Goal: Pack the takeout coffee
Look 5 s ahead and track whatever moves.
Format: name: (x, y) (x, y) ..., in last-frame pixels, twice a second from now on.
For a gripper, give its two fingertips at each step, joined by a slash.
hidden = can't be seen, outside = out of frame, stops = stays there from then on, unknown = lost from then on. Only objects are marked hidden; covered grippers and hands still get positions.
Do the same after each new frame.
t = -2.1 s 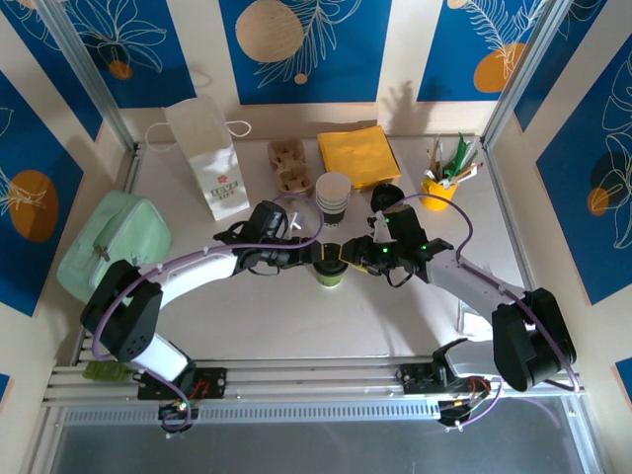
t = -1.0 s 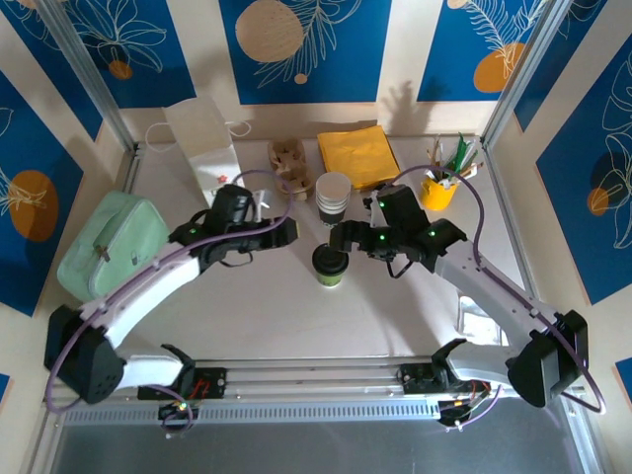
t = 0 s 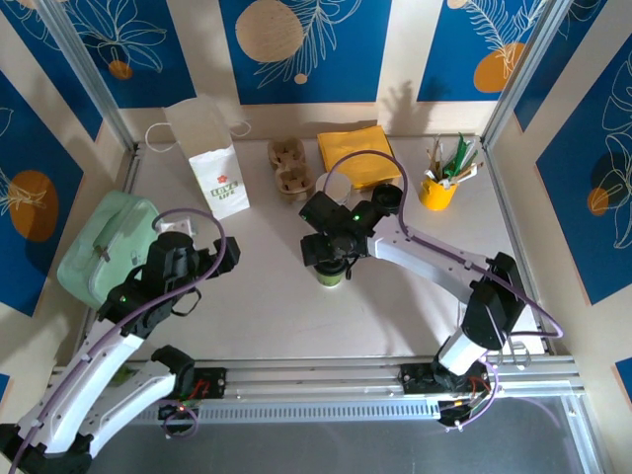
green coffee cup with black lid: (330, 266) (330, 266) (330, 266) (330, 266) (330, 266) (331, 267) (331, 267) (333, 266) (351, 260) (388, 245) (415, 234)
robot's right gripper: (316, 254)/(353, 247) (315, 258)/(349, 249) (317, 258)/(348, 251) (319, 257)/(347, 251) (320, 258)/(346, 252) (320, 260)/(347, 253) (320, 262)/(347, 256) (320, 262)/(347, 256) (338, 255)/(365, 250) (381, 236)/(407, 237) (416, 220)/(442, 225)

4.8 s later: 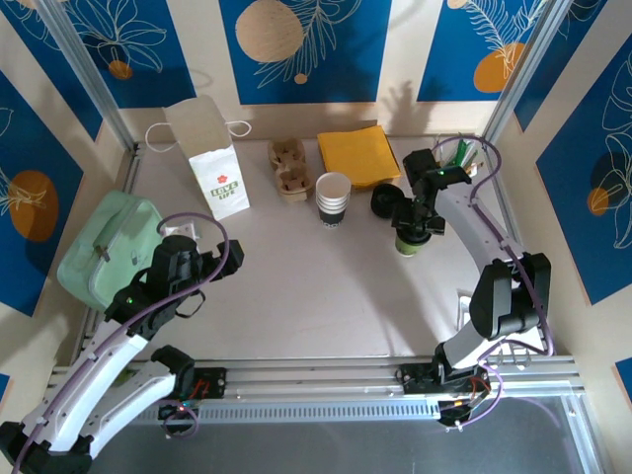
green coffee cup with black lid: (411, 236) (422, 232) (433, 228) (441, 225) stops
robot's left gripper: (201, 256)/(234, 245) (201, 256)/(234, 245) (201, 257)/(234, 247) (201, 257)/(234, 247) (202, 258)/(235, 248) (201, 258)/(235, 248) (210, 257)/(243, 248) (241, 235)/(270, 227) (265, 208)/(291, 199) (275, 192)/(290, 186) (272, 193)/(283, 188)
robot's right gripper: (403, 226)/(430, 229) (430, 215)/(455, 221) (434, 214)/(461, 222) (435, 211)/(463, 221) (436, 210)/(465, 221) (436, 202)/(466, 214) (405, 195)/(430, 207) (374, 213)/(398, 221) (364, 230)/(388, 233) (364, 225)/(388, 228) (366, 224)/(391, 228)

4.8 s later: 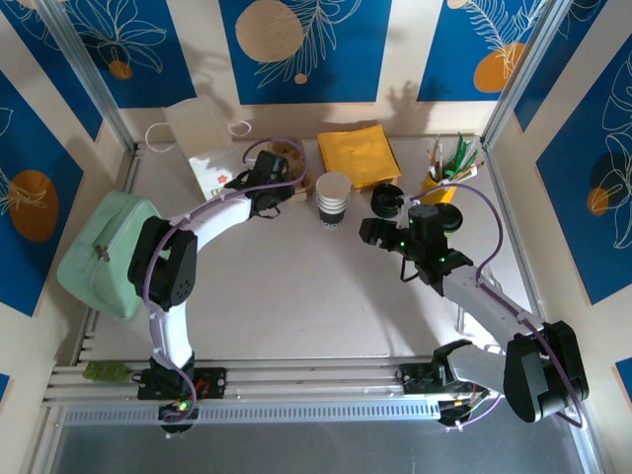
brown pulp cup carrier: (289, 167) (289, 167) (289, 167) (290, 167) (290, 166) (287, 164) (278, 155) (271, 161) (270, 179) (295, 240) (300, 250)
robot's left gripper: (271, 194)/(285, 187) (273, 190)/(283, 185) (275, 187)/(282, 183) (276, 190)/(283, 186) (279, 188)/(284, 184) (280, 184)/(283, 183) (278, 170)/(280, 169) (266, 159)/(267, 158) (246, 198)/(247, 197) (262, 248)/(263, 248) (267, 255)/(267, 255)
robot's right gripper: (366, 224)/(390, 228) (366, 226)/(391, 231) (366, 227)/(390, 231) (366, 227)/(391, 231) (367, 227)/(391, 231) (368, 226)/(392, 231) (368, 227)/(392, 231) (367, 226)/(391, 230) (348, 224)/(370, 222) (312, 239)/(334, 225) (296, 258)/(319, 241)

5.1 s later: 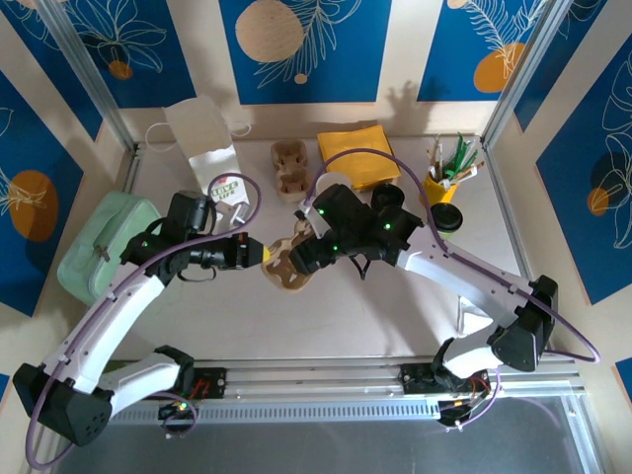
brown pulp cup carrier: (300, 251) (301, 252) (301, 254) (301, 254) (301, 255) (304, 255) (310, 256) (319, 258) (324, 257) (326, 256) (329, 255)
white printed paper bag: (207, 159) (207, 159) (207, 159) (207, 159) (207, 159) (207, 159) (207, 159) (207, 159) (208, 159) (211, 159) (216, 170)
robot's left gripper: (267, 255)/(267, 255) (268, 256)/(268, 256) (268, 258)/(268, 258) (267, 258)/(268, 258) (268, 258)/(268, 258) (263, 258)/(272, 256) (207, 203)/(230, 198) (172, 165)/(195, 157) (172, 146)/(186, 140) (177, 144)/(180, 143) (183, 149)/(183, 149)
robot's right gripper: (297, 259)/(320, 242) (297, 260)/(316, 245) (298, 260)/(313, 249) (297, 261)/(314, 249) (296, 258)/(310, 248) (299, 256)/(311, 247) (307, 259)/(319, 252) (316, 260)/(329, 253) (322, 261)/(335, 254) (325, 260)/(338, 253) (327, 259)/(340, 252)

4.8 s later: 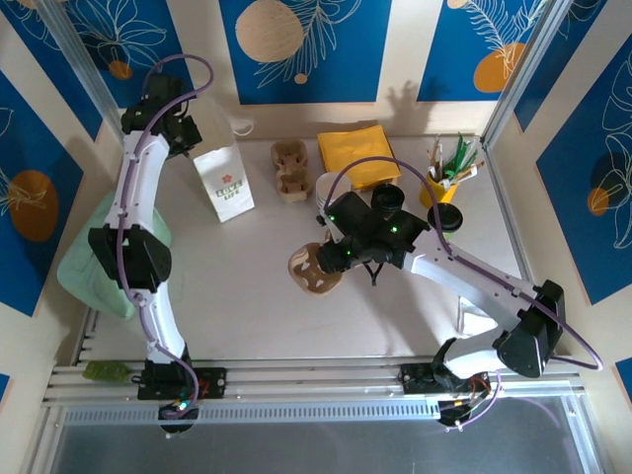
brown pulp cup carrier: (328, 256) (331, 255) (336, 253) (356, 246) (382, 238) (381, 236) (360, 237) (346, 237) (341, 244) (337, 252) (336, 254)
white printed paper bag: (212, 159) (222, 185) (237, 212) (272, 236) (308, 253) (330, 266) (333, 273) (335, 277) stops
robot's left gripper: (183, 144)/(183, 144) (184, 164)/(185, 164) (204, 197)/(204, 197) (248, 221)/(248, 220) (282, 229)/(282, 229) (300, 247)/(300, 247) (301, 250)/(302, 250) (290, 247)/(298, 246) (273, 248)/(282, 247) (270, 248)/(278, 248) (269, 251)/(277, 250)
robot's right gripper: (326, 259)/(339, 253) (329, 258)/(342, 252) (334, 256)/(348, 250) (351, 248)/(365, 242) (378, 241)/(393, 234) (378, 237)/(393, 230) (351, 237)/(365, 228) (339, 236)/(351, 226) (337, 242)/(348, 228) (330, 256)/(340, 240) (333, 245)/(343, 230)

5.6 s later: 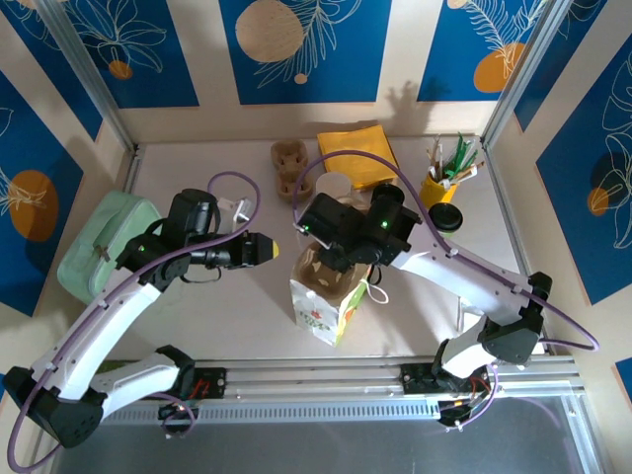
brown pulp cup carrier: (336, 256) (333, 263) (332, 269) (331, 273) (333, 275) (335, 276) (335, 276) (336, 278) (334, 282) (331, 287) (330, 290)
robot's left gripper: (269, 252)/(277, 251) (269, 254)/(276, 252) (269, 255)/(276, 253) (269, 254)/(277, 252) (274, 254)/(281, 251) (286, 260)/(295, 259) (298, 268)/(305, 270) (297, 261)/(297, 261) (294, 260)/(294, 260) (292, 260)/(294, 261) (287, 250)/(294, 253)
robot's right gripper: (333, 252)/(343, 237) (328, 259)/(338, 244) (328, 267)/(338, 252) (326, 271)/(336, 258) (330, 274)/(341, 261) (333, 276)/(344, 264) (333, 276)/(344, 264) (333, 278)/(344, 267) (333, 280)/(343, 269) (330, 284)/(340, 272) (329, 287)/(339, 275)

